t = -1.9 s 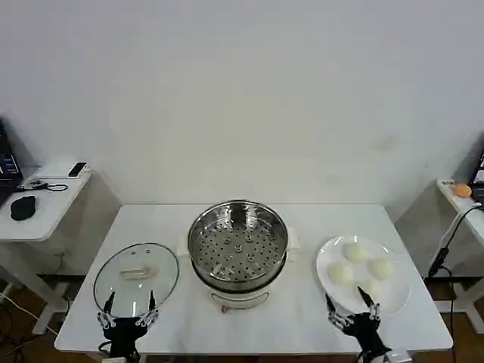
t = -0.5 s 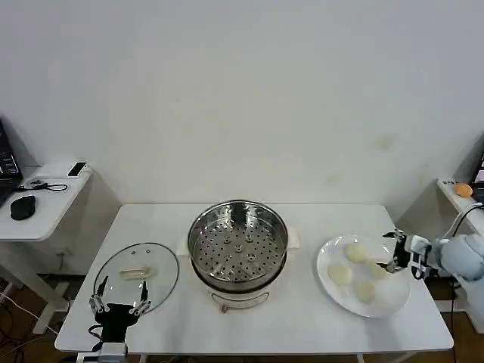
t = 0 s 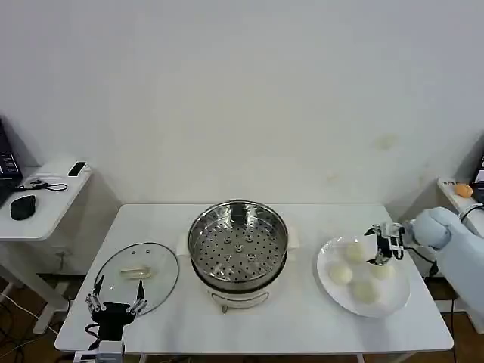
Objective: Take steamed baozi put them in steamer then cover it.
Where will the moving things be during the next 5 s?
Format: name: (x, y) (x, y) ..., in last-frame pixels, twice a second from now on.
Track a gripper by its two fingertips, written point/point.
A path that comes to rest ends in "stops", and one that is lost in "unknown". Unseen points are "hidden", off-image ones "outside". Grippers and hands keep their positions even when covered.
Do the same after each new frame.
white baozi: (355, 252) (355, 252) (355, 252) (355, 252) (350, 222) (316, 195) (268, 190) (236, 213) (233, 218) (231, 221) (230, 221)
robot's left gripper: (110, 273)/(142, 277) (110, 272)/(142, 277) (109, 272)/(141, 276) (108, 271)/(140, 276) (108, 270)/(140, 275) (102, 268)/(134, 272) (95, 269)/(128, 273) (88, 273)/(122, 277) stops
robot's right gripper: (361, 261)/(359, 239) (355, 263)/(352, 242) (355, 263)/(352, 245) (357, 260)/(355, 244) (350, 229)/(347, 212) (304, 193)/(299, 175) (255, 209)/(244, 192) (240, 228)/(225, 215) (238, 231)/(222, 221) (240, 231)/(219, 221) (249, 217)/(228, 204)

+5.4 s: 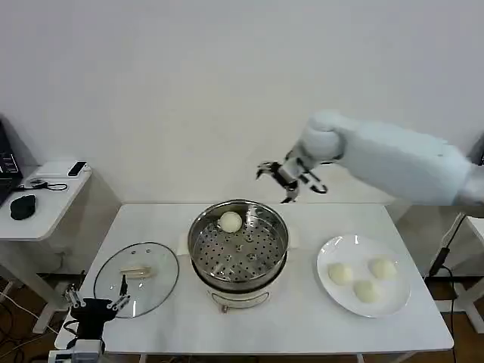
white baozi: (340, 273) (340, 273) (340, 273) (340, 273) (340, 273) (344, 261) (327, 227) (288, 208) (238, 222) (215, 237) (214, 244)
robot's left gripper: (92, 267)/(126, 271) (98, 261)/(132, 267) (98, 262)/(132, 267) (95, 263)/(128, 268) (95, 263)/(128, 268) (96, 262)/(129, 267) (100, 257)/(134, 263) (93, 256)/(127, 262) (88, 257)/(122, 262) stops
robot's right gripper: (291, 206)/(274, 187) (345, 251)/(332, 228) (354, 283)/(344, 259) (347, 284)/(339, 261) (342, 285)/(335, 267) (346, 274)/(341, 256) (331, 230)/(326, 211) (268, 210)/(263, 190) (222, 234)/(219, 214) (212, 254)/(210, 235) (214, 256)/(212, 232)

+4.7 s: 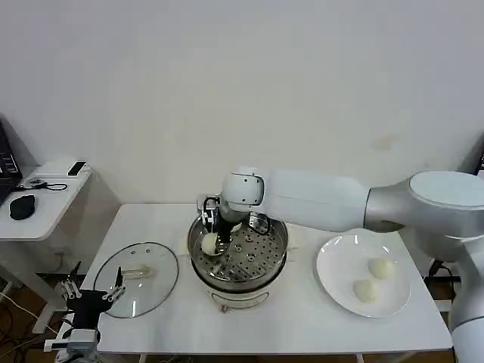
white baozi: (366, 290) (366, 290) (366, 290) (366, 290) (366, 290) (366, 290) (366, 290) (366, 288) (356, 251) (337, 217) (281, 209)
robot's left gripper: (87, 259)/(121, 264) (88, 257)/(122, 262) (100, 254)/(134, 260) (111, 259)/(144, 264) (111, 263)/(144, 268) (109, 264)/(141, 270) (108, 264)/(140, 270) (109, 263)/(141, 269) (107, 261)/(140, 267) (101, 260)/(134, 266) (90, 263)/(124, 268)
robot's right gripper: (212, 258)/(210, 235) (221, 247)/(218, 223) (283, 240)/(278, 214) (346, 268)/(340, 241) (374, 298)/(366, 271) (373, 301)/(366, 276) (365, 303)/(359, 280) (366, 301)/(361, 283) (364, 272)/(360, 254) (330, 223)/(325, 205) (272, 226)/(262, 208)

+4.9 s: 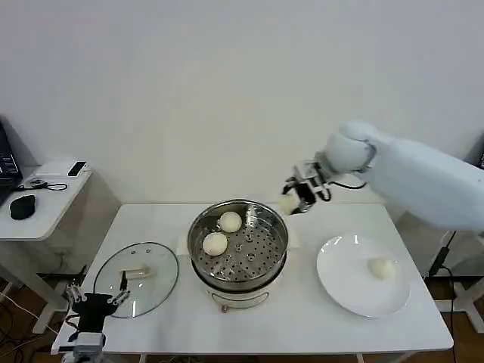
white baozi: (290, 203) (247, 237) (240, 261) stops
robot's left gripper: (93, 263)/(126, 267) (86, 264)/(120, 267) (81, 265)/(116, 268) (81, 265)/(116, 268) (83, 262)/(117, 265) (96, 257)/(129, 263) (110, 258)/(141, 265) (110, 260)/(141, 267) (108, 261)/(138, 268) stops
robot's right gripper: (283, 219)/(274, 201) (249, 253)/(235, 238) (246, 275)/(229, 262) (250, 280)/(227, 264) (251, 252)/(231, 233) (303, 231)/(290, 207) (363, 262)/(355, 237) (389, 275)/(383, 251) (388, 280)/(384, 257) (382, 281)/(379, 260) (381, 278)/(378, 260)

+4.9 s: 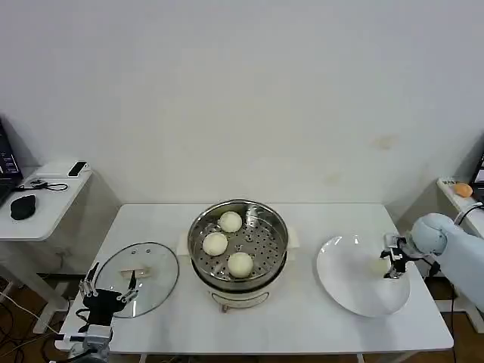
white baozi: (380, 266) (369, 242) (352, 223) (311, 223) (269, 223) (260, 230) (259, 234) stops
robot's left gripper: (105, 261)/(136, 268) (104, 257)/(135, 263) (104, 252)/(136, 259) (102, 252)/(134, 259) (97, 252)/(130, 258) (95, 251)/(127, 257) (94, 252)/(126, 258) (97, 253)/(129, 259) (97, 254)/(129, 260) (100, 253)/(131, 259) (107, 254)/(130, 267)
robot's right gripper: (381, 278)/(378, 261) (381, 270)/(379, 253) (350, 230)/(348, 211) (288, 219)/(287, 198) (259, 233)/(259, 212) (257, 244)/(258, 225) (256, 248)/(258, 225) (250, 234)/(254, 210) (242, 211)/(253, 185) (288, 197)/(314, 178) (366, 232)/(398, 227)

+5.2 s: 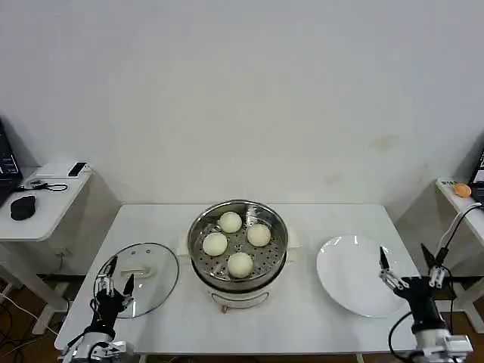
round glass lid: (136, 280) (136, 280) (136, 280) (136, 280) (129, 276) (114, 259) (110, 238) (143, 231) (180, 228) (214, 231) (237, 237)
robot's left gripper: (119, 258)/(136, 273) (139, 264)/(146, 280) (136, 257)/(141, 273) (141, 257)/(141, 257) (137, 255)/(137, 255) (127, 245)/(127, 245) (115, 217)/(115, 217) (143, 204)/(143, 204) (181, 203)/(181, 203) (219, 206)/(219, 206) (244, 211)/(244, 211)
robot's right gripper: (383, 242)/(417, 239) (406, 258)/(443, 258) (400, 262)/(437, 264) (399, 265)/(435, 266) (395, 263)/(430, 264) (387, 262)/(422, 262) (377, 266)/(411, 265) (376, 268)/(410, 267) (367, 270)/(400, 269) (358, 271)/(390, 268) (352, 272)/(383, 269)

